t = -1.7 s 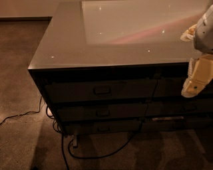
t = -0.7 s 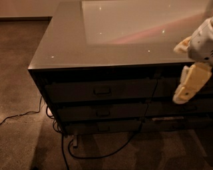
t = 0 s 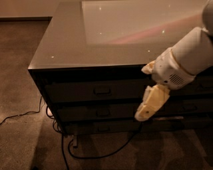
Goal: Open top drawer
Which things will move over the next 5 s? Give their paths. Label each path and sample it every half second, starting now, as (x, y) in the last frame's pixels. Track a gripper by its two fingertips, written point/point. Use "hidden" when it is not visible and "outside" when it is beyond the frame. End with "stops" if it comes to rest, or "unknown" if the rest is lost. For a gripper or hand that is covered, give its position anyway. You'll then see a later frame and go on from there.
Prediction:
robot gripper: (137, 119)/(142, 70) (125, 118)/(132, 70) (114, 113)/(123, 66) (103, 107)/(115, 61) (93, 101)/(106, 56) (86, 102)/(96, 56) (87, 107)/(96, 63) (90, 112)/(99, 72) (95, 112)/(104, 74) (99, 109)/(110, 73) (103, 105)/(115, 72)

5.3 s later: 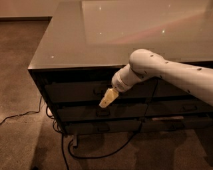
gray drawer with metal handle: (102, 91) (102, 91) (102, 91) (101, 91) (101, 93) stops
robot gripper: (101, 106)/(113, 73) (104, 102)/(115, 73) (108, 102)/(116, 73) (109, 97)/(115, 78) (113, 93)/(115, 87) (113, 96)/(115, 90) (113, 96)/(115, 90) (113, 96)/(115, 90) (112, 96)/(115, 88) (111, 100)/(116, 85) (108, 111)/(117, 82)

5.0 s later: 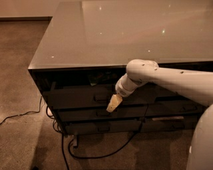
gray drawer with metal handle: (101, 94) (101, 95) (102, 97) (102, 99) (102, 101) stops
green chip bag: (102, 76) (102, 78) (102, 80) (102, 83) (103, 85) stops
robot gripper: (108, 111)/(117, 82) (110, 107)/(116, 87) (111, 106)/(115, 95) (113, 107)/(116, 98) (114, 110)/(117, 101) (114, 110)/(117, 101) (114, 110)/(117, 101) (114, 111)/(119, 98) (114, 114)/(122, 92) (116, 119)/(126, 88) (117, 121)/(127, 91)

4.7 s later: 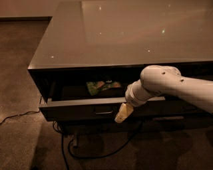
gray drawer with metal handle: (102, 101) (102, 102) (102, 103) (102, 107) (102, 110) (102, 110) (102, 109) stops
green chip bag: (103, 84) (103, 86) (103, 88) (104, 91) (104, 95) (104, 95) (104, 94) stops
robot gripper: (116, 121)/(128, 87) (117, 122)/(127, 94) (118, 122)/(126, 100) (119, 124)/(124, 106) (119, 126)/(122, 113) (119, 126)/(122, 113) (119, 124)/(123, 110) (117, 125)/(125, 103) (114, 133)/(126, 98) (118, 140)/(128, 103) (120, 144)/(130, 107)

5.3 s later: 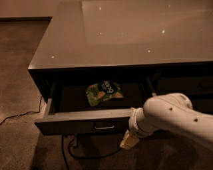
gray drawer with metal handle: (102, 108) (102, 113) (103, 117) stops
green chip bag: (104, 93) (104, 100) (105, 104) (105, 104) stops
robot gripper: (121, 146)/(131, 109) (127, 141)/(133, 119) (130, 137)/(132, 126) (130, 137)/(132, 127) (129, 137)/(131, 127) (127, 150)/(133, 124) (129, 161)/(142, 109) (128, 151)/(139, 107) (127, 133)/(132, 111) (125, 120)/(126, 114) (123, 118)/(123, 116)

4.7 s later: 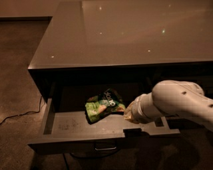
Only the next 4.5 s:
gray drawer with metal handle: (103, 119) (103, 119) (103, 119) (103, 120) (103, 122) (103, 123) (103, 125) (103, 126) (103, 126) (104, 131)
green chip bag: (105, 106) (105, 106) (105, 106) (105, 108) (105, 110) (105, 111) (105, 113) (105, 115) (105, 115) (106, 125)
robot gripper: (124, 117)/(125, 114) (122, 119)/(123, 116) (123, 123)/(123, 120) (125, 126)/(126, 124) (129, 128)/(129, 125) (130, 131)/(130, 128) (132, 134)/(132, 131) (133, 136)/(133, 133) (132, 137)/(133, 131) (130, 151)/(140, 117)

